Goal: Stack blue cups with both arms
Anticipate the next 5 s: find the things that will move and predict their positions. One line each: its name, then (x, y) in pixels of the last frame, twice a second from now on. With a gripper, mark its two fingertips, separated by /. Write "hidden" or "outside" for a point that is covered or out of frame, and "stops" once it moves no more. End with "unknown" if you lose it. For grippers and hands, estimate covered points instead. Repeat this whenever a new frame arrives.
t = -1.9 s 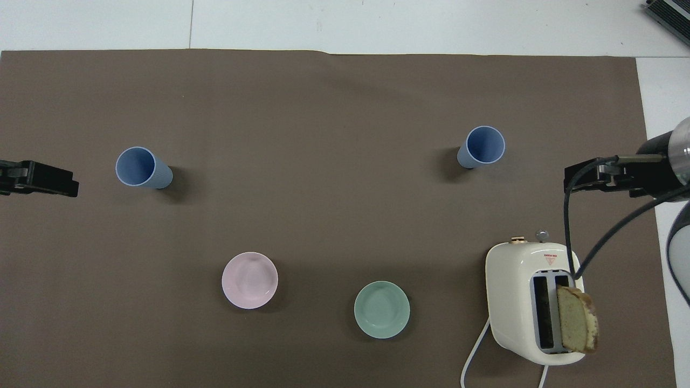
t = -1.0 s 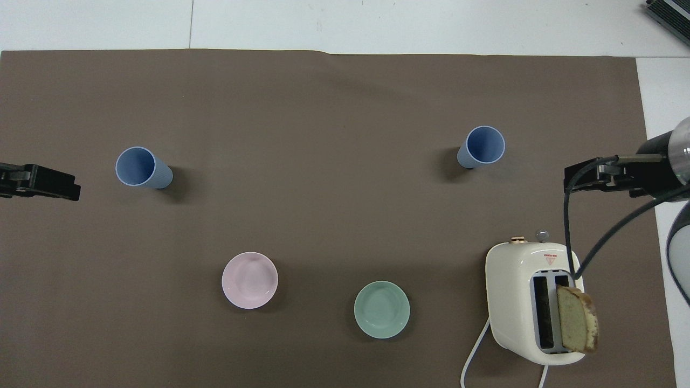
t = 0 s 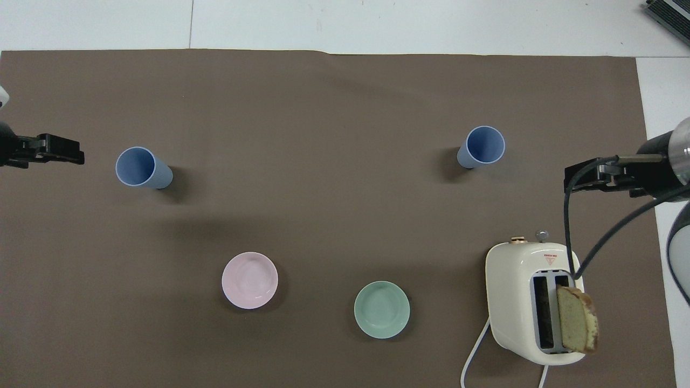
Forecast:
blue cup: (143, 168) (143, 168) (143, 168) (144, 168) (134, 151) (165, 139) (247, 141) (298, 162) (320, 180) (322, 185) (321, 185)
robot's left gripper: (80, 160)/(29, 164) (105, 155)/(61, 161) (134, 168)/(94, 175) (137, 174)/(119, 178) (128, 167)/(126, 167) (131, 142)/(129, 143) (229, 150)/(227, 151) (288, 170)/(286, 171) (309, 188)/(308, 189) (317, 184)/(299, 193) (277, 156)/(237, 172)

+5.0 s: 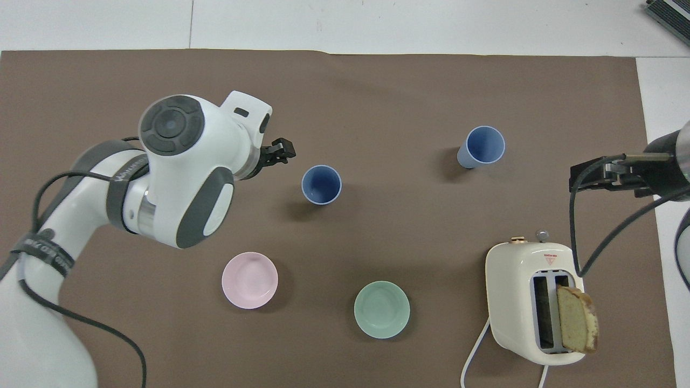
blue cup: (481, 148) (481, 148) (481, 148) (481, 148) (481, 148) (481, 148) (481, 148) (480, 145) (462, 147) (421, 163) (362, 180)
robot's left gripper: (282, 157)/(243, 173) (185, 158)/(138, 169) (133, 177)/(83, 178) (93, 187)/(36, 186) (78, 195)/(18, 193) stops
robot's right gripper: (635, 190)/(574, 186) (636, 185)/(575, 181) (630, 179)/(570, 175) (613, 145)/(558, 141) (580, 126)/(533, 124) (546, 134)/(504, 132) (524, 148)/(488, 148) (504, 146)/(500, 146) (487, 144)/(485, 144) (459, 161)/(457, 161) (378, 185)/(376, 185)

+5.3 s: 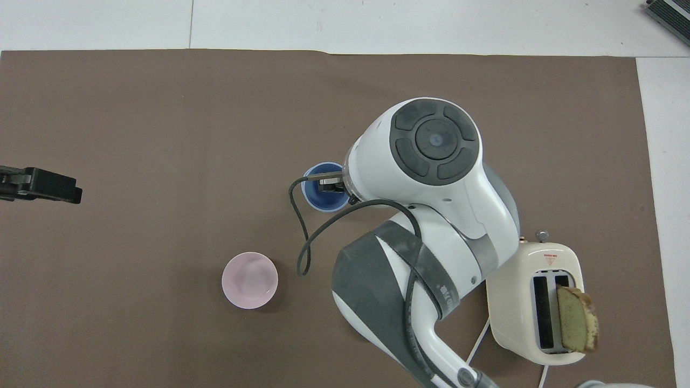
blue cup: (326, 186) (312, 182) (320, 180) stops
robot's right gripper: (354, 186)/(352, 186) (336, 178)/(334, 178) (346, 179)/(344, 179) (341, 183)/(339, 183) (355, 181)/(326, 182) (449, 161)/(398, 154) (548, 191)/(489, 183) (601, 200)/(538, 194) (614, 185)/(551, 183) (612, 185)/(548, 181) (615, 191)/(552, 186)

